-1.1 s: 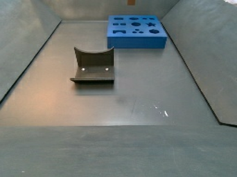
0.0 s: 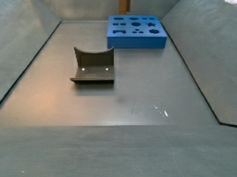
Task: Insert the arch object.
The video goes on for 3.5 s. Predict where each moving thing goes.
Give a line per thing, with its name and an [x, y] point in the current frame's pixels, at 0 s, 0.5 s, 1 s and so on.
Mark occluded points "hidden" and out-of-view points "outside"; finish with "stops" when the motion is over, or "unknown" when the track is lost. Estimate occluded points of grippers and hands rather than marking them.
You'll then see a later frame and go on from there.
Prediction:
brown arch peg: [124, 6] [124, 10] [124, 13] [121, 15] [119, 16] [119, 16] [119, 17] [123, 18]

